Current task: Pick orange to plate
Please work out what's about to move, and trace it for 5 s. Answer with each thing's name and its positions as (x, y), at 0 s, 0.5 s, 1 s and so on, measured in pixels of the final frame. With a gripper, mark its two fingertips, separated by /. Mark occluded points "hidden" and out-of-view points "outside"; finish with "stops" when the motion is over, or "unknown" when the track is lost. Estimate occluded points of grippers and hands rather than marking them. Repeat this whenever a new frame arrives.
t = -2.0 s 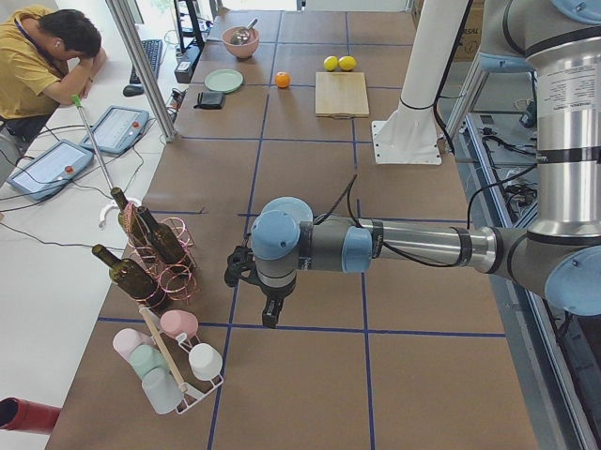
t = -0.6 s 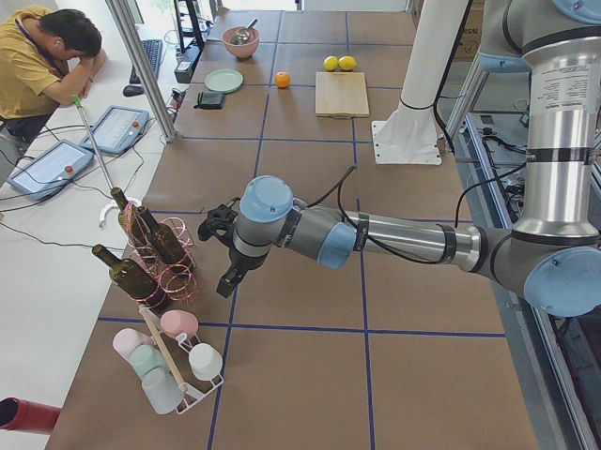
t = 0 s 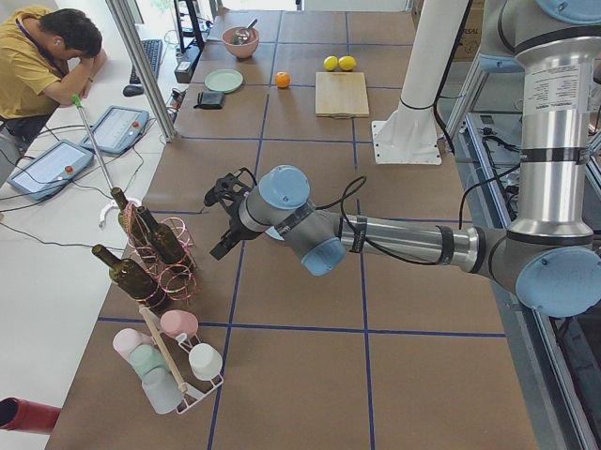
light blue plate: (285, 219) (285, 219) (285, 219) (285, 219) (284, 212) (279, 188) (274, 164) (272, 143) (284, 137) stops
robot's left gripper: (216, 253)/(239, 229) (249, 242)/(262, 217) (270, 242)/(273, 220) (279, 247)/(282, 228) (282, 246)/(283, 234) (282, 232)/(282, 231) (271, 194)/(271, 194) (271, 155)/(271, 154) (286, 150)/(286, 150) (286, 151)/(287, 144) (269, 161)/(276, 143)

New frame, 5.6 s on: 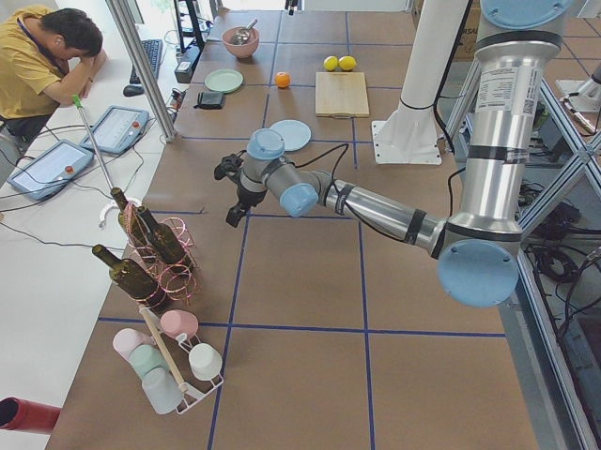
orange fruit: (283, 80) (283, 80) (283, 80) (283, 80) (283, 80) (282, 80) (279, 88) (278, 100) (281, 117) (284, 132) (284, 132)
robot's left gripper: (234, 228)/(252, 209) (246, 303)/(263, 275) (269, 332)/(280, 299) stops
robot's right gripper: (287, 15)/(282, 9) (280, 32)/(274, 25) (281, 53)/(276, 44) (278, 76)/(274, 66) (278, 81)/(274, 70) (280, 84)/(276, 74) (277, 88)/(273, 80) (272, 110)/(271, 100) (277, 135)/(278, 124) stops

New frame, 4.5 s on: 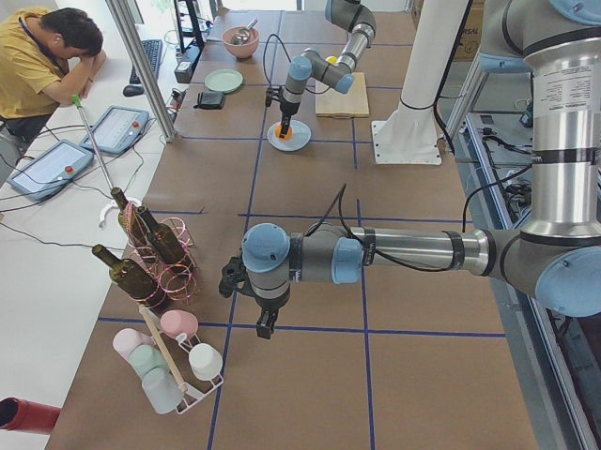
robot's right gripper: (279, 137)/(280, 126) (280, 137)/(281, 123) (270, 110)/(270, 98) (256, 56)/(252, 45) (265, 18)/(260, 10) (290, 12)/(288, 4) (301, 13)/(299, 5) stops

